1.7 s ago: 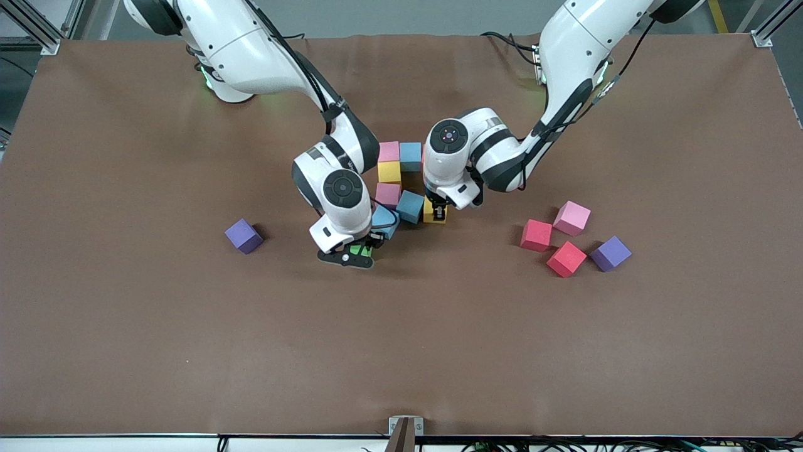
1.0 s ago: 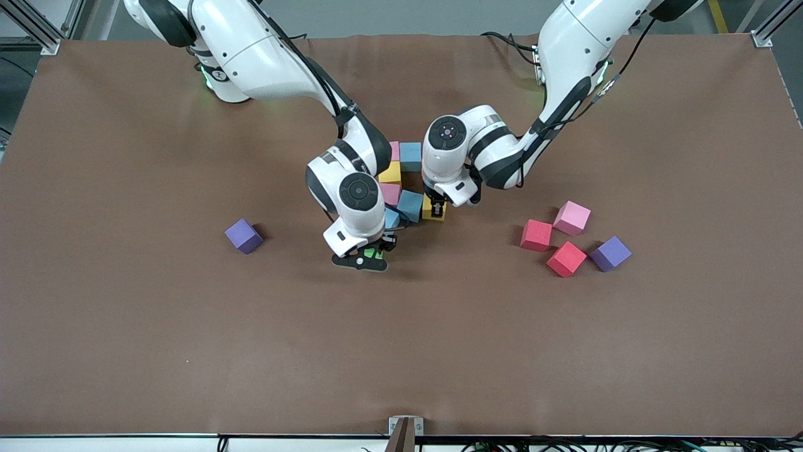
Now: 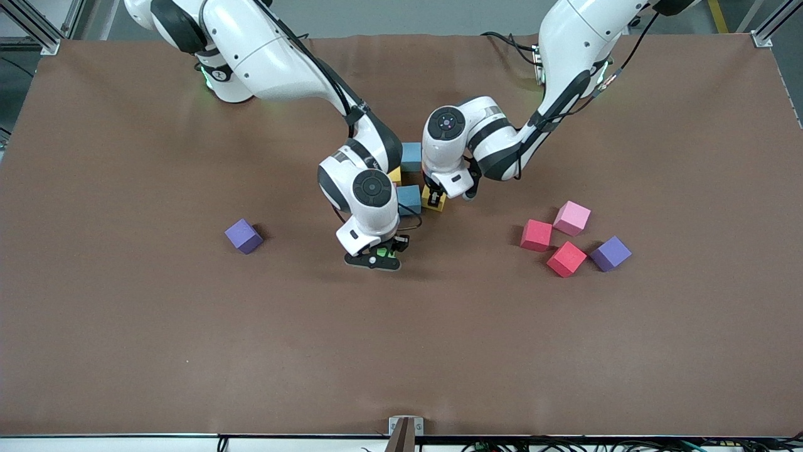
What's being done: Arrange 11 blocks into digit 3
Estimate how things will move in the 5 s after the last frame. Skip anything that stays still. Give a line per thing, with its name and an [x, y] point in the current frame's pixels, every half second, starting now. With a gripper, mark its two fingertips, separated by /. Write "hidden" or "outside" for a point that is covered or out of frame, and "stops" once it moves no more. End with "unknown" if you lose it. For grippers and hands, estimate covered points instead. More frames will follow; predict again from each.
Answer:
green block: [385, 252] [393, 244] [399, 239] [405, 239] [412, 237] [413, 234] [412, 232] [409, 231] [409, 231] [409, 231] [414, 240]
robot's right gripper: [372, 249]/[391, 252] [381, 243]/[399, 245] [388, 239]/[407, 242] [393, 240]/[411, 243] [403, 236]/[422, 239] [401, 230]/[420, 234] [402, 228]/[420, 232] [398, 224]/[417, 228] [398, 223]/[416, 227] [400, 225]/[418, 229] [404, 235]/[422, 239]

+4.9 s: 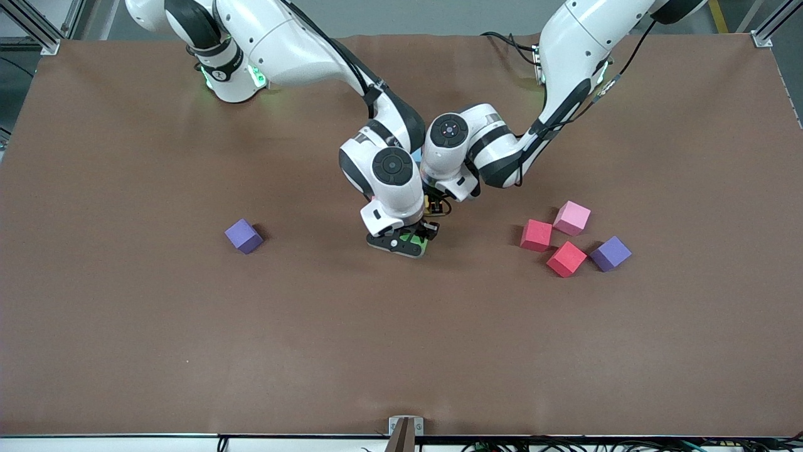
green block: [415, 240] [401, 241] [392, 242] [390, 242] [385, 246] [383, 249] [383, 250] [381, 249] [382, 245] [386, 241] [388, 239]
robot's left gripper: [432, 209]/[430, 192] [430, 216]/[428, 187] [440, 222]/[443, 191] [480, 244]/[488, 213] [520, 248]/[530, 217] [539, 250]/[546, 219] [538, 250]/[545, 220] [535, 251]/[540, 221] [535, 247]/[538, 229] [533, 251]/[536, 234] [536, 257]/[538, 239]
robot's right gripper: [404, 234]/[422, 239] [390, 244]/[409, 246] [377, 240]/[396, 240] [376, 239]/[395, 240] [370, 246]/[389, 246] [370, 248]/[389, 248] [371, 248]/[390, 248] [370, 248]/[389, 248] [371, 244]/[390, 244] [374, 240]/[393, 239] [376, 238]/[394, 237]

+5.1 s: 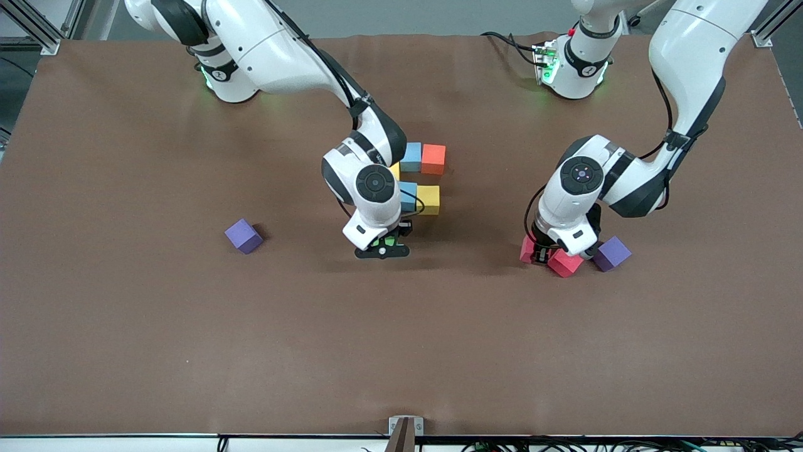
red block: [536, 249] [533, 251] [527, 255] [501, 257] [444, 245] [429, 243] [420, 242] [412, 240] stops
robot's left gripper: [535, 259]/[538, 241] [533, 262]/[536, 244] [526, 266]/[528, 247] [499, 267]/[500, 248] [445, 253]/[444, 235] [430, 253]/[428, 235] [421, 250]/[419, 233] [412, 247]/[411, 230] [411, 250]/[409, 225] [414, 256]/[412, 225] [441, 251]/[439, 216]
robot's right gripper: [375, 238]/[394, 237] [371, 238]/[404, 237] [340, 229]/[377, 232] [275, 221]/[315, 231] [202, 211]/[245, 222] [153, 219]/[198, 223] [91, 227]/[141, 224] [64, 229]/[116, 227] [59, 231]/[112, 228] [55, 227]/[108, 224] [57, 217]/[111, 214]

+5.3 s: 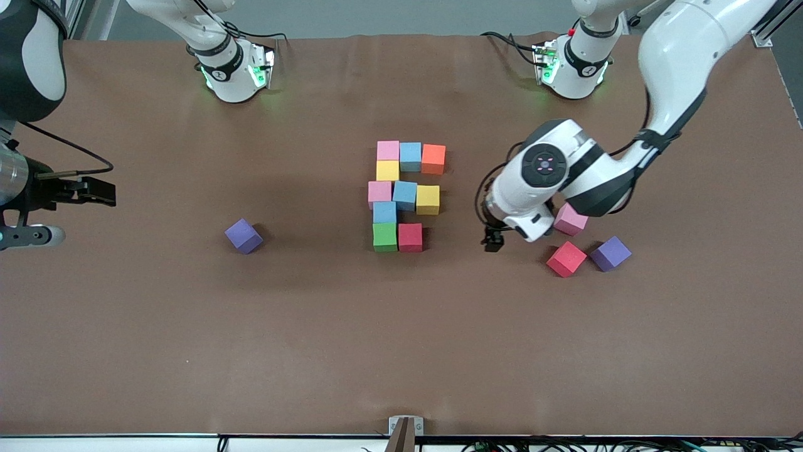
red block: [566, 259] [566, 259] [566, 259] [566, 259] [565, 259] [562, 262] [524, 258] [477, 252] [451, 246] [437, 241] [434, 241]
robot's left gripper: [487, 243]/[486, 207] [536, 246]/[545, 215] [578, 255]/[591, 226] [571, 259]/[589, 234] [561, 270]/[579, 245] [555, 270]/[567, 254] [529, 269]/[535, 250] [474, 261]/[474, 241] [441, 251]/[440, 232] [433, 250]/[432, 230] [431, 250]/[430, 231]
robot's right gripper: [57, 205]/[112, 201] [65, 199]/[121, 194] [64, 198]/[120, 193] [63, 198]/[119, 193] [63, 198]/[119, 193] [60, 198]/[116, 193] [55, 194]/[107, 190] [57, 194]/[108, 189] [46, 181]/[99, 176] [48, 178]/[101, 174] [52, 171]/[105, 167]

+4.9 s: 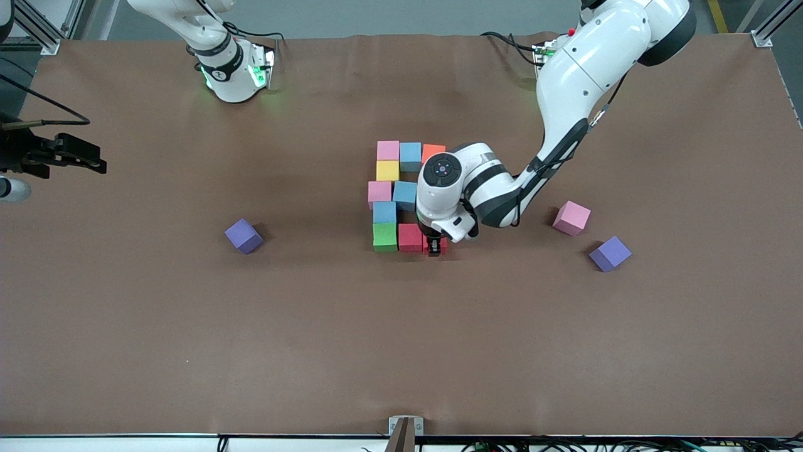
robot's left gripper: [432, 250]/[431, 231] [428, 251]/[427, 231] [429, 258]/[427, 229] [434, 257]/[435, 225] [481, 267]/[494, 234] [534, 269]/[567, 251] [615, 273]/[654, 260] [693, 255]/[739, 248] [720, 252]/[768, 251] [727, 239]/[778, 237] [746, 194]/[801, 191]
robot's right gripper: [51, 173]/[103, 168] [55, 164]/[107, 159] [49, 154]/[102, 149] [51, 144]/[104, 139] [37, 119]/[93, 113] [40, 121]/[95, 116] [38, 126]/[94, 120] stops

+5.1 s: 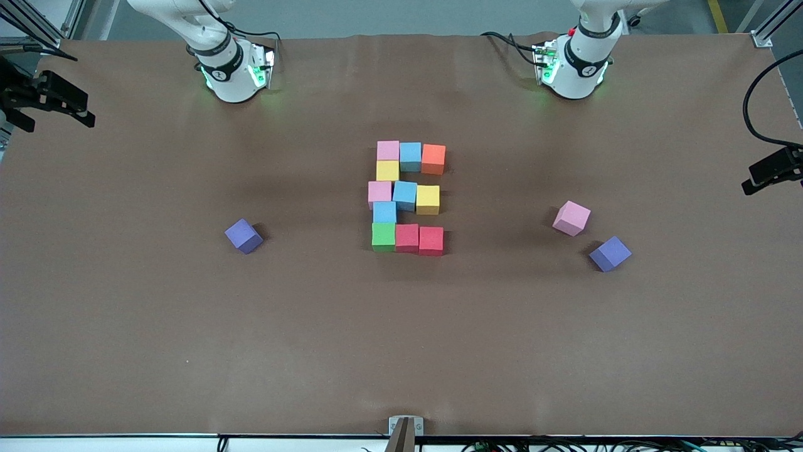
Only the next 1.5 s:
robot's left gripper: [745, 191]/[800, 188] [740, 172]/[795, 170] [740, 164]/[796, 162] [728, 166]/[784, 165]

